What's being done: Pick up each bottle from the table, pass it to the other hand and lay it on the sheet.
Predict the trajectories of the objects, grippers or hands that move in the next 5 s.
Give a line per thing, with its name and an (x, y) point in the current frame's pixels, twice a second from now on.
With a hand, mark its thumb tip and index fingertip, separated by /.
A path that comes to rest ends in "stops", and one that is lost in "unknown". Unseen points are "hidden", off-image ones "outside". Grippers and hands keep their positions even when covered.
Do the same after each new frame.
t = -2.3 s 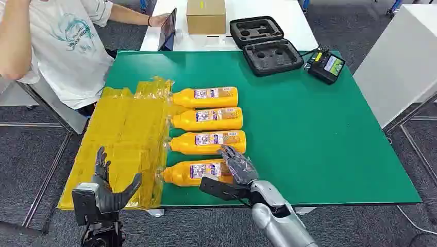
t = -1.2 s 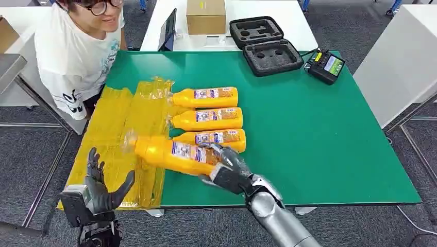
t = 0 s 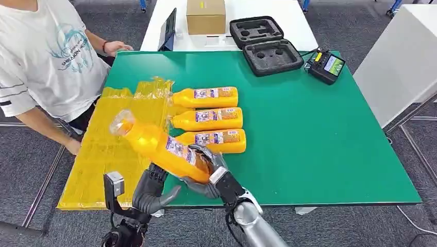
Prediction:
orange detergent bottle: (166, 150) (150, 157) (143, 160) (151, 158) (158, 154) (134, 144) (113, 140) (118, 146) (123, 148) (123, 150) (124, 151)
left robot hand: (178, 188)/(157, 156) (171, 181)/(154, 146) (168, 174)/(154, 139) (168, 166)/(158, 137) (172, 159)/(161, 136) (151, 148)/(129, 128) (125, 147)/(113, 123) (125, 157)/(125, 130) (129, 161)/(131, 134) (138, 164)/(140, 129) (136, 139)/(137, 119)
right robot hand: (183, 179)/(190, 146) (172, 186)/(176, 151) (167, 190)/(170, 155) (170, 189)/(174, 155) (173, 192)/(179, 149) (181, 185)/(195, 130) (188, 178)/(214, 120) (183, 172)/(212, 115) (181, 172)/(207, 115) (180, 173)/(204, 117) (181, 175)/(201, 119)
human hand (person's right) on the left: (82, 145)/(80, 154) (85, 137)/(83, 145) (89, 125)/(87, 133) (93, 110)/(91, 116) (95, 108)/(93, 114) (94, 113)/(91, 120) (72, 141)/(70, 149) (73, 151)/(68, 157) (78, 143)/(71, 148) (79, 91)/(83, 99) (169, 103)/(176, 114)
human hand (person's left) on the right: (124, 51)/(132, 48) (120, 53)/(128, 49) (118, 54)/(126, 50) (121, 52)/(129, 50) (119, 53)/(126, 50) (115, 53)/(122, 50) (120, 52)/(128, 49) (122, 52)/(130, 50) outside outside outside

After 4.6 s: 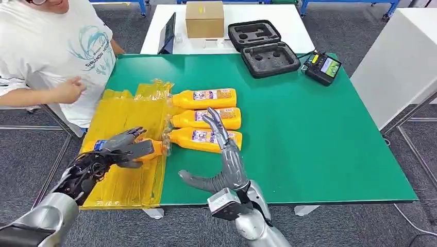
orange detergent bottle: (123, 150) (124, 151) (124, 151) (124, 151) (124, 145) (126, 107) (124, 79) (127, 78) stops
orange detergent bottle: (206, 140) (207, 141) (227, 162) (219, 181) (214, 194) (216, 191) (216, 190) (215, 182) (216, 178) stops
left robot hand: (140, 164)/(141, 128) (135, 132)/(136, 117) (92, 120)/(99, 112) (109, 128)/(90, 114) (116, 142)/(82, 122) (110, 142)/(68, 124) (99, 149)/(55, 131) (88, 158)/(41, 143) (80, 167)/(32, 154) (80, 172)/(31, 158) (81, 168)/(29, 154)
right robot hand: (180, 173)/(203, 117) (181, 175)/(201, 119) (201, 168)/(206, 123) (216, 168)/(228, 132) (220, 170)/(228, 134) (225, 154)/(240, 103) (208, 166)/(210, 130) (215, 184)/(213, 148) (222, 203)/(215, 167) (227, 217)/(216, 178) (225, 207)/(219, 163)
human hand (person's right) on the left: (80, 78)/(86, 87) (191, 109)/(199, 121) (207, 162)/(219, 163) (170, 130)/(179, 141) (132, 134)/(137, 146) (134, 95)/(133, 108) (135, 70)/(138, 77) (161, 127)/(163, 140) (177, 162)/(177, 179) (159, 133)/(161, 146) (111, 70)/(115, 74)

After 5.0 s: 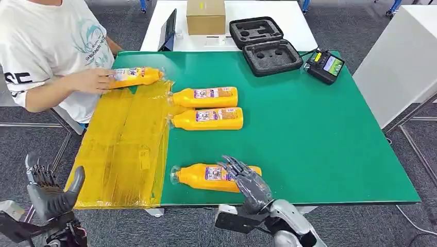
orange detergent bottle: (218, 177) (218, 178) (218, 176) (217, 169) (190, 162) (225, 111) (198, 131) (172, 151) (158, 166) (155, 170) (152, 168)
orange detergent bottle: (208, 119) (210, 123) (210, 136) stops
orange detergent bottle: (205, 97) (205, 97) (205, 99) (206, 109) (205, 113) stops
left robot hand: (81, 168)/(29, 154) (83, 166)/(33, 151) (82, 165)/(35, 151) (83, 165)/(38, 151) (84, 163)/(39, 152) (86, 165)/(47, 155) (141, 169)/(115, 144) (172, 172)/(156, 138) (167, 173)/(157, 140) (164, 173)/(158, 145) (161, 168)/(154, 145)
right robot hand: (225, 207)/(219, 163) (220, 195)/(221, 159) (220, 187)/(226, 158) (221, 181)/(226, 158) (210, 184)/(208, 151) (229, 147)/(247, 114) (207, 161)/(218, 130) (186, 176)/(192, 148) (175, 190)/(177, 160) (172, 195)/(174, 164) (166, 201)/(172, 159)
human hand (person's right) on the left: (111, 70)/(115, 74) (178, 121)/(183, 131) (178, 106)/(184, 116) (180, 101)/(184, 111) (126, 71)/(130, 77) (88, 69)/(92, 76) (81, 70)/(86, 78) (80, 64)/(85, 73) (87, 56)/(92, 63) (97, 61)/(101, 66) (103, 64)/(106, 68)
human hand (person's left) on the right: outside outside outside outside outside outside outside (122, 46)/(130, 43) (135, 35)/(141, 31) (150, 30)/(157, 26) (155, 28)/(162, 23)

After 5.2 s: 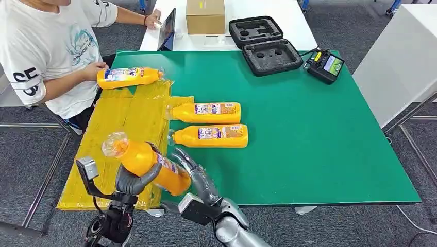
orange detergent bottle: (150, 164) (130, 144) (123, 139) (126, 145) (125, 148) (124, 151) (121, 153) (119, 152) (119, 143) (123, 95) (125, 89)
orange detergent bottle: (210, 136) (210, 136) (210, 136) (210, 136) (212, 137) (216, 151) (220, 173) (222, 177) stops
orange detergent bottle: (205, 113) (205, 113) (205, 113) (205, 113) (206, 113) (212, 124) (221, 140) (224, 144) stops
left robot hand: (159, 164)/(150, 143) (138, 155)/(136, 125) (130, 154)/(133, 124) (135, 159)/(139, 131) (141, 162)/(145, 130) (128, 148)/(123, 122) (100, 121)/(78, 110) (67, 125)/(34, 124) (37, 135)/(0, 143) (29, 147)/(0, 160) (23, 162)/(0, 179)
right robot hand: (163, 204)/(171, 154) (177, 192)/(203, 132) (166, 189)/(193, 124) (147, 194)/(163, 130) (147, 194)/(162, 131) (150, 193)/(166, 131) (154, 191)/(171, 132) (173, 194)/(182, 143) (194, 199)/(193, 155) (202, 201)/(201, 159) (208, 198)/(211, 162)
human hand (person's right) on the left: (104, 64)/(108, 69) (104, 65)/(107, 70) (97, 63)/(102, 68) (76, 53)/(82, 61) (149, 95)/(159, 99) (205, 127)/(216, 132) (206, 128)/(215, 140) (163, 137)/(172, 150) (121, 135)/(131, 147) (123, 81)/(132, 93) (87, 70)/(90, 76)
human hand (person's left) on the right: (154, 28)/(160, 23) (159, 26)/(164, 20) (162, 24)/(168, 17) (153, 18)/(158, 8) (166, 67)/(177, 66) (185, 107)/(198, 115) (192, 116)/(204, 125) (159, 83)/(169, 90) (120, 53)/(128, 58) (98, 74)/(111, 76) (103, 57)/(111, 54)

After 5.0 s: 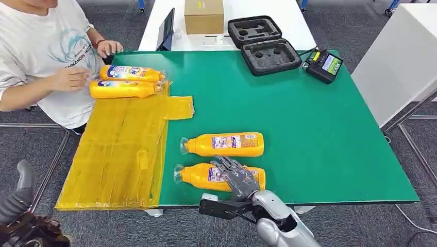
orange detergent bottle: (222, 177) (221, 175) (221, 173) (197, 166) (209, 139) (201, 143) (181, 157) (169, 165) (173, 161) (175, 157) (176, 155)
left robot hand: (23, 162)/(0, 179) (26, 161)/(0, 177) (29, 160)/(0, 174) (51, 161)/(8, 169) (69, 164)/(33, 161) (134, 166)/(112, 139) (157, 164)/(138, 136) (151, 171)/(133, 148) (159, 165)/(143, 139) (171, 171)/(152, 143) (181, 175)/(158, 146)
right robot hand: (208, 198)/(211, 162) (211, 192)/(213, 161) (214, 187)/(216, 160) (206, 183)/(201, 153) (211, 161)/(222, 129) (204, 163)/(215, 135) (186, 176)/(192, 145) (175, 184)/(179, 153) (180, 179)/(185, 148) (181, 177)/(187, 146) (183, 176)/(188, 144)
human hand (person's right) on the left: (87, 70)/(90, 76) (76, 43)/(84, 42) (64, 16)/(78, 8) (99, 58)/(104, 64) (101, 63)/(103, 70) stops
human hand (person's left) on the right: (103, 57)/(111, 54) (121, 36)/(128, 32) (138, 16)/(145, 9) (166, 15)/(170, 9) stops

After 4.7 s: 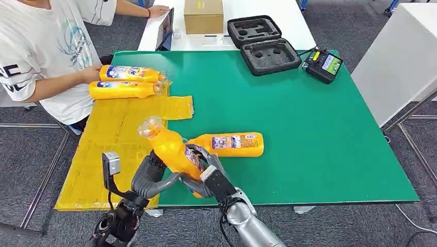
orange detergent bottle: (175, 156) (178, 154) (167, 158) (161, 158) (154, 155) (130, 140) (111, 129) (113, 129) (114, 128) (116, 134) (120, 135)
left robot hand: (178, 175)/(157, 147) (183, 174)/(158, 145) (182, 162)/(168, 131) (176, 162)/(163, 137) (170, 157)/(158, 136) (151, 141)/(124, 121) (132, 132)/(98, 113) (127, 138)/(113, 116) (122, 144)/(128, 120) (124, 149)/(134, 123) (129, 153)/(137, 120)
right robot hand: (182, 176)/(187, 145) (184, 177)/(189, 143) (173, 181)/(181, 149) (168, 182)/(172, 147) (158, 185)/(162, 140) (175, 183)/(193, 120) (194, 178)/(224, 108) (180, 180)/(212, 112) (167, 183)/(200, 115) (162, 184)/(194, 118) (163, 185)/(192, 120)
human hand (person's right) on the left: (102, 66)/(104, 72) (102, 66)/(104, 72) (101, 66)/(103, 72) (101, 67)/(103, 73) (100, 67)/(102, 73) (101, 67)/(103, 73) (101, 67)/(103, 72) (101, 66)/(103, 71) (101, 65)/(103, 71) (98, 59)/(101, 66) (96, 58)/(101, 65)

